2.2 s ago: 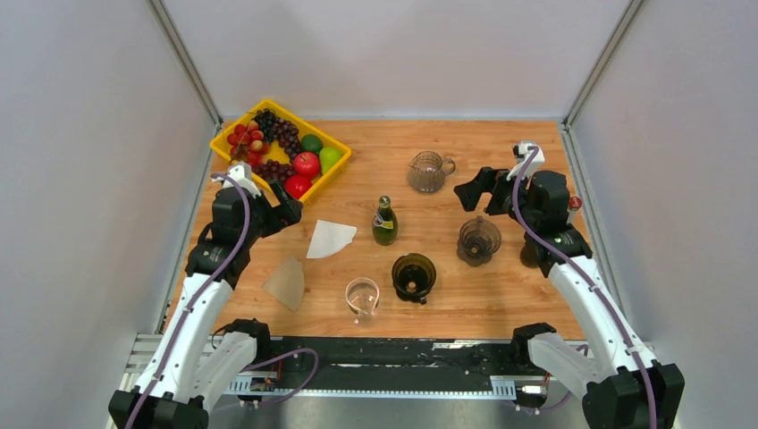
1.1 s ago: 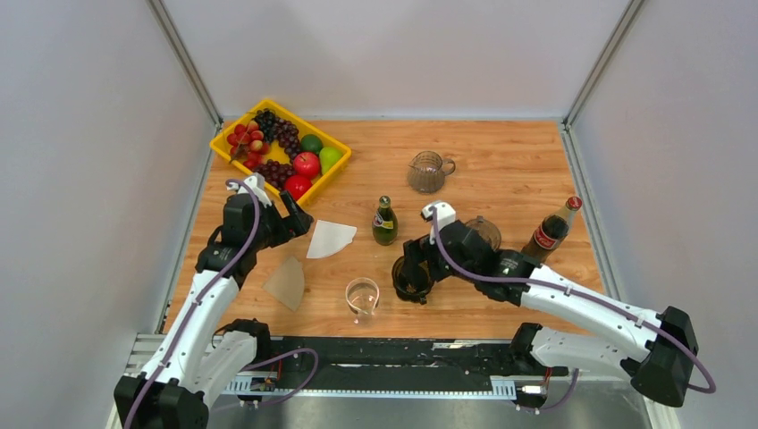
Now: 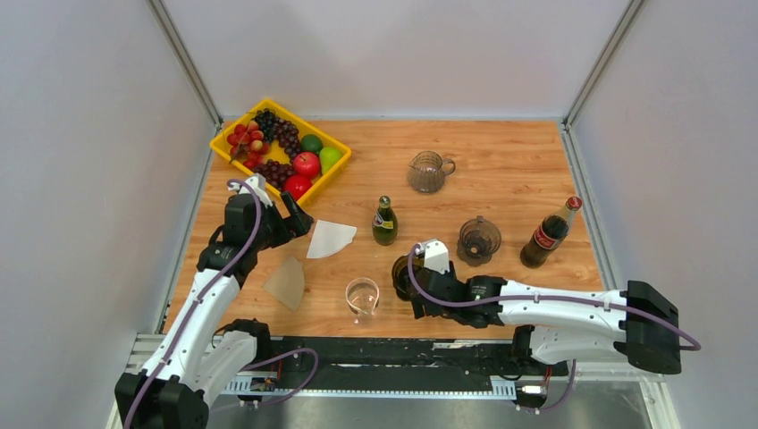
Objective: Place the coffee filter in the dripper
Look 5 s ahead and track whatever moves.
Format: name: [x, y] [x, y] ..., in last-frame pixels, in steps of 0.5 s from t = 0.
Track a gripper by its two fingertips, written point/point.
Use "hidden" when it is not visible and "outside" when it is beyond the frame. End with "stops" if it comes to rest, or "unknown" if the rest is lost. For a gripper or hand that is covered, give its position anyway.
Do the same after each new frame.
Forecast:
dark olive coffee dripper: [413, 277] [411, 275] [413, 267] [427, 217] [435, 166] [433, 147] stops
robot's left gripper: [283, 231]/[311, 219] [283, 231]/[311, 219] [283, 231]/[311, 219] [286, 231]/[313, 219] [289, 231]/[316, 220] [289, 232]/[316, 221] [289, 232]/[316, 221] [289, 233]/[316, 221] [288, 233]/[316, 221] [291, 236]/[318, 225] [295, 235]/[325, 226]
robot's right gripper: [413, 303]/[436, 294] [416, 299]/[423, 297] [420, 293]/[424, 291] [432, 246]/[437, 245] [441, 182]/[445, 182] [435, 168]/[438, 167] [434, 167]/[438, 167] [434, 168]/[438, 167] [426, 167]/[446, 164] [429, 162]/[463, 157] [433, 190]/[466, 186]

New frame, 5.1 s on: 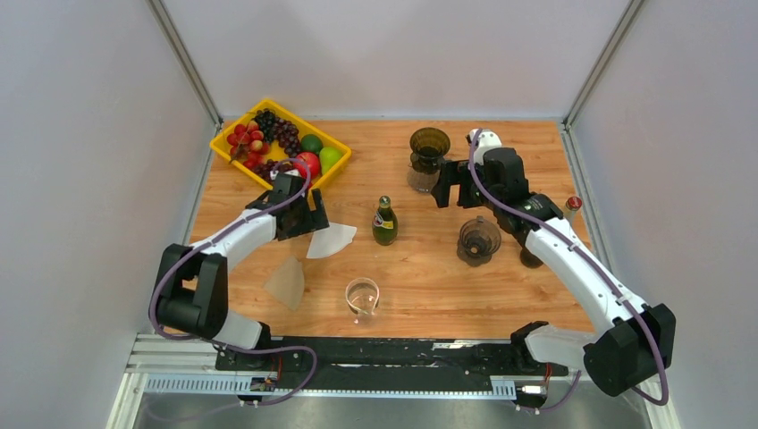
white paper coffee filter: [329, 238] [329, 238] [330, 238] [328, 235] [326, 218] [337, 200] [350, 196] [356, 198] [362, 199] [378, 205] [387, 224]
robot's left gripper: [297, 233]/[326, 225] [306, 234]/[332, 231] [316, 233]/[328, 232] [320, 233]/[324, 232] [318, 210]/[322, 209] [326, 187]/[328, 187] [339, 187]/[340, 188] [344, 190]/[346, 190] [345, 192]/[353, 195] [335, 195]/[358, 210] [376, 217]/[383, 247]
robot's right gripper: [433, 191]/[466, 186] [432, 189]/[465, 184] [433, 189]/[465, 185] [430, 192]/[462, 187] [419, 196]/[445, 186] [388, 216]/[400, 200] [367, 210]/[375, 200] [365, 206]/[369, 201] [366, 200]/[366, 200] [400, 212]/[400, 212] [411, 241]/[412, 241]

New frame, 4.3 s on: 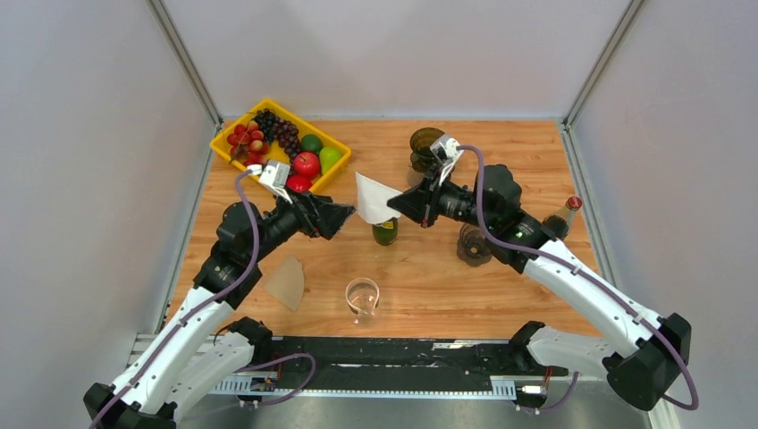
white paper coffee filter: [375, 198] [384, 217] [393, 236] [397, 239] [394, 226] [397, 224] [397, 225] [398, 224] [396, 228] [399, 235] [402, 243]
robot's left gripper: [331, 198]/[354, 206] [366, 205]/[378, 231] [385, 232]/[387, 253] [388, 236]/[388, 236] [382, 227]/[382, 227] [384, 226]/[384, 226] [385, 225]/[385, 225] [385, 224]/[385, 224] [384, 224]/[384, 224] [387, 232]/[387, 232] [390, 238]/[390, 238]
robot's right gripper: [387, 202]/[387, 201] [411, 238]/[411, 238] [409, 235]/[409, 235] [406, 235]/[411, 221] [431, 211]/[466, 195] [420, 209]/[451, 191] [413, 220]/[439, 197] [423, 214]/[453, 193] [414, 226]/[438, 201] [406, 228]/[428, 203] [402, 247]/[410, 220]

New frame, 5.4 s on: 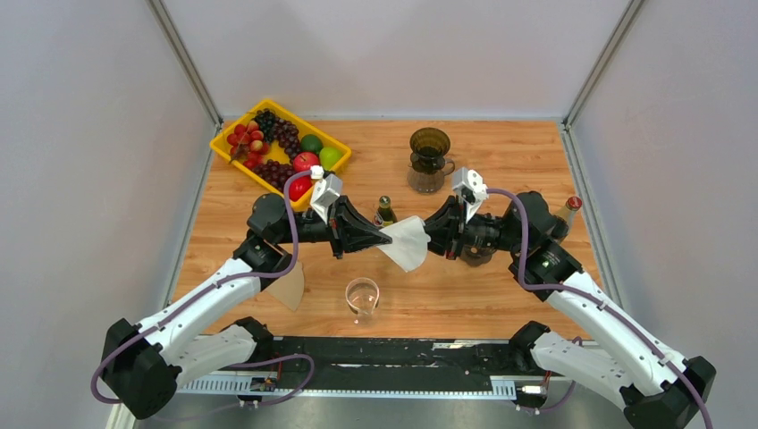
white paper coffee filter: [405, 243] [404, 232] [426, 200] [428, 199] [431, 200] [428, 202] [428, 201] [426, 200] [426, 203] [427, 206] [433, 204]
robot's left gripper: [392, 238]/[392, 238] [390, 219]/[394, 243] [376, 187]/[399, 206] [405, 199]/[433, 221] [391, 188]/[426, 205] [396, 182]/[430, 197] [402, 190]/[424, 202] [405, 192]/[412, 195] [402, 192]/[406, 194] [401, 194]/[408, 197] [394, 197]/[427, 216]
robot's right gripper: [402, 236]/[402, 234] [404, 225]/[404, 224] [429, 193]/[430, 193] [432, 192]/[433, 193] [431, 197]/[431, 197] [429, 198]/[430, 198] [429, 196]/[429, 196] [430, 202]/[430, 202] [438, 205]/[438, 205] [441, 207]/[441, 206] [446, 202]/[446, 202]

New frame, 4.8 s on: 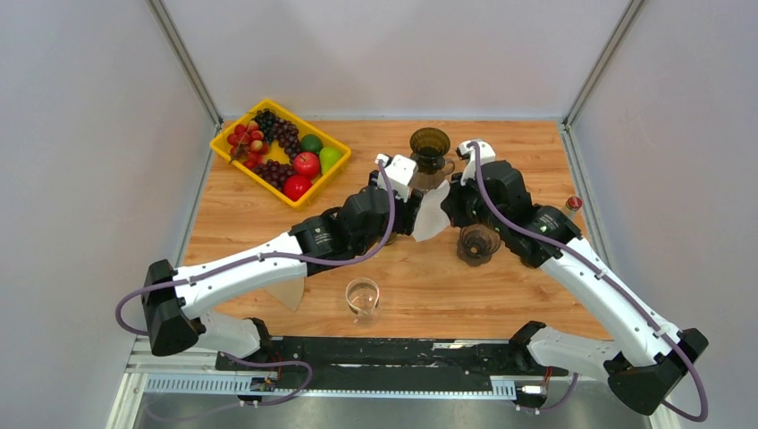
white paper coffee filter: [431, 212] [437, 189] [436, 151] [426, 140] stops
robot's left gripper: [397, 193]/[421, 205] [387, 201]/[418, 223] [328, 195]/[365, 203] [309, 195]/[346, 196] [308, 196]/[345, 197] [313, 197]/[349, 199] stops
robot's right gripper: [443, 204]/[443, 204] [446, 192]/[446, 192] [447, 140]/[448, 140] [442, 141]/[442, 141] [442, 145]/[444, 145] [439, 141]/[453, 140] [442, 129]/[460, 127] [445, 137]/[456, 135] [431, 132]/[440, 131] [428, 137]/[436, 136] [428, 145]/[435, 143]

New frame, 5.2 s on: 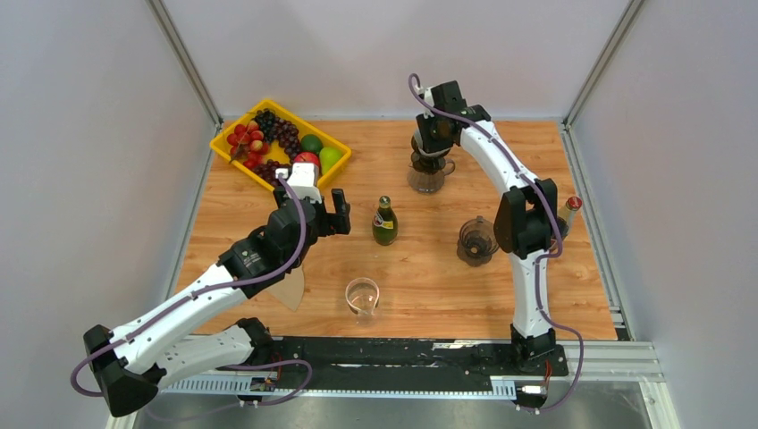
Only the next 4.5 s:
robot's left gripper: [312, 202]/[348, 204] [312, 203]/[349, 204] [312, 203]/[348, 205] [312, 203]/[348, 204] [312, 203]/[349, 205] [312, 202]/[348, 204] [307, 203]/[343, 204] [308, 218]/[343, 219] [308, 234]/[342, 234] [306, 239]/[340, 239]
robot's right gripper: [427, 150]/[434, 148] [423, 151]/[433, 147] [421, 150]/[435, 144] [424, 153]/[432, 149] [422, 147]/[434, 143] [424, 125]/[450, 118] [451, 149]/[489, 145] [444, 191]/[477, 186] [448, 206]/[481, 206] [439, 238]/[468, 234]

